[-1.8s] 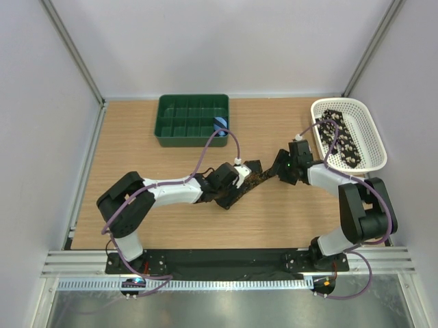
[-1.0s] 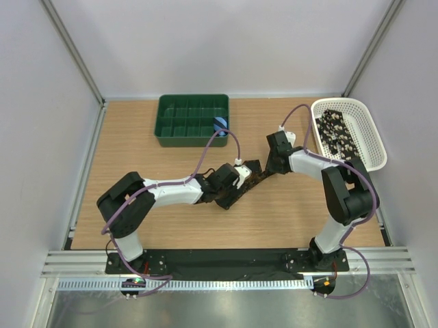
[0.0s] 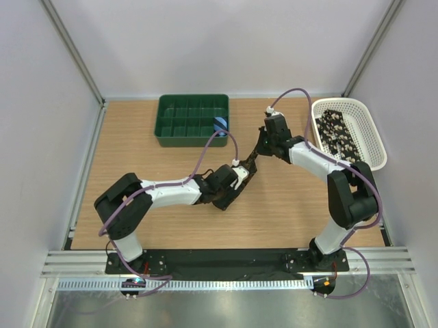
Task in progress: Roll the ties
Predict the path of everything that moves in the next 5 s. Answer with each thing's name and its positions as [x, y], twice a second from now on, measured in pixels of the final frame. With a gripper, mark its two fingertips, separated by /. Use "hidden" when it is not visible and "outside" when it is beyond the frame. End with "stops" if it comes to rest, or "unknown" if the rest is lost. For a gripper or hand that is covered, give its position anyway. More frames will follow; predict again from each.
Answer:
brown patterned tie: [238, 180] [237, 181] [236, 182] [235, 182] [233, 182] [232, 185] [228, 188] stops
robot's left gripper: [221, 198]/[228, 204] [221, 198]/[228, 204] [221, 198]/[228, 204] [221, 198]/[228, 204] [221, 198]/[228, 203] [219, 200]/[227, 205] [213, 206]/[220, 211] stops
robot's right gripper: [257, 149]/[257, 150] [253, 153]/[257, 153] [253, 148]/[264, 149] [264, 162]/[274, 162] [250, 185]/[257, 181] [223, 214]/[229, 205] [208, 218]/[212, 203] [208, 217]/[209, 200] [208, 216]/[208, 199] [211, 212]/[211, 197] [213, 207]/[214, 200]

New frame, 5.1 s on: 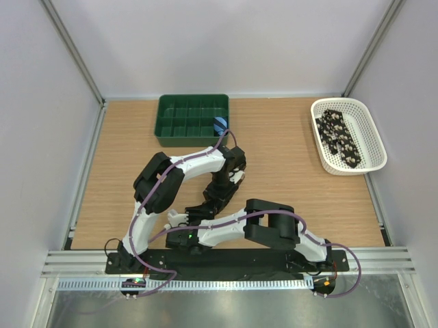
robot's left gripper: [211, 208]/[219, 213] [212, 203]/[222, 210] [216, 199]/[224, 205] [216, 201]/[223, 206] [215, 203]/[222, 208] [216, 203]/[223, 208] [215, 204]/[222, 209] [215, 203]/[223, 209] [213, 193]/[225, 201] [207, 153]/[223, 160] [157, 143]/[183, 140]

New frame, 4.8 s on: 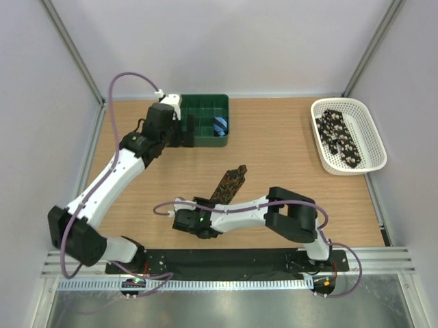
robot's left gripper: [168, 135]/[194, 137] [148, 155]/[172, 148] [156, 174]/[178, 168] [179, 177]/[200, 183] [192, 180]/[209, 194] [204, 186]/[218, 202] [206, 185]/[221, 200] [210, 188]/[222, 202] [214, 193]/[222, 203] stops
robot's right gripper: [215, 210]/[218, 200] [212, 210]/[217, 201] [208, 209]/[213, 203] [208, 204]/[211, 202] [210, 201]/[213, 201] stops

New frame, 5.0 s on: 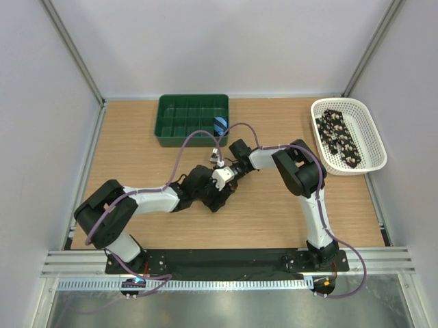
robot's left gripper: [214, 190]/[225, 203] [214, 188]/[225, 198] [214, 187]/[226, 197] [216, 187]/[227, 195] [215, 187]/[227, 197] [214, 188]/[226, 199] [216, 189]/[224, 197] [217, 189]/[224, 196] [218, 192]/[224, 199] [217, 192]/[224, 198] [221, 189]/[229, 195]
robot's right gripper: [211, 200]/[214, 201] [211, 200]/[214, 201] [211, 199]/[214, 201] [211, 199]/[214, 201] [212, 199]/[215, 201] [211, 199]/[214, 201] [211, 198]/[214, 200] [212, 194]/[216, 197] [217, 186]/[223, 190] [232, 174]/[239, 176] [256, 175]/[265, 175]

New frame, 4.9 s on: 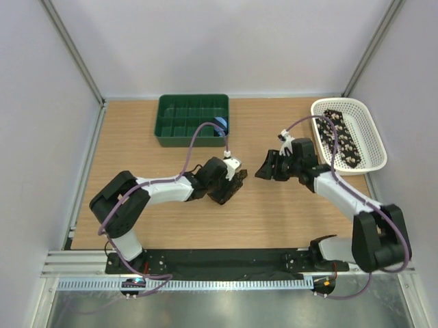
robot's left gripper: [221, 189]/[229, 195] [222, 189]/[230, 195] [222, 192]/[229, 197] [221, 195]/[228, 200] [220, 197]/[227, 203] stops
robot's right gripper: [256, 175]/[264, 175] [246, 189]/[256, 183] [226, 216]/[232, 205] [210, 217]/[213, 204] [209, 213]/[209, 197] [212, 209]/[211, 195] [217, 205]/[216, 190] [218, 203]/[218, 191] [220, 201]/[220, 194] stops

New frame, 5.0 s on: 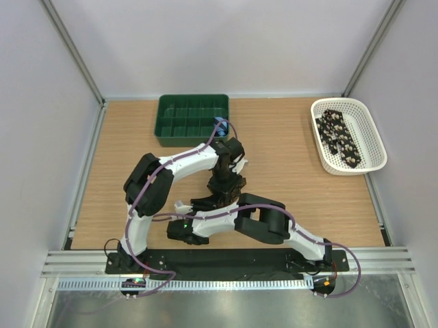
brown patterned tie: [229, 193] [229, 193] [229, 193] [226, 197] [221, 199] stops
robot's left gripper: [218, 198]/[226, 203] [217, 199]/[226, 204] [212, 194]/[228, 203] [199, 160]/[220, 167] [167, 154]/[192, 154] [165, 167]/[188, 165] [183, 182]/[202, 189] [199, 188]/[214, 204] [204, 190]/[218, 206] [209, 193]/[222, 209] [214, 194]/[224, 209]
robot's right gripper: [222, 200]/[221, 193] [222, 201]/[221, 194] [221, 202]/[222, 194] [218, 208]/[220, 199] [214, 209]/[219, 200] [208, 207]/[214, 202] [209, 206]/[214, 203] stops

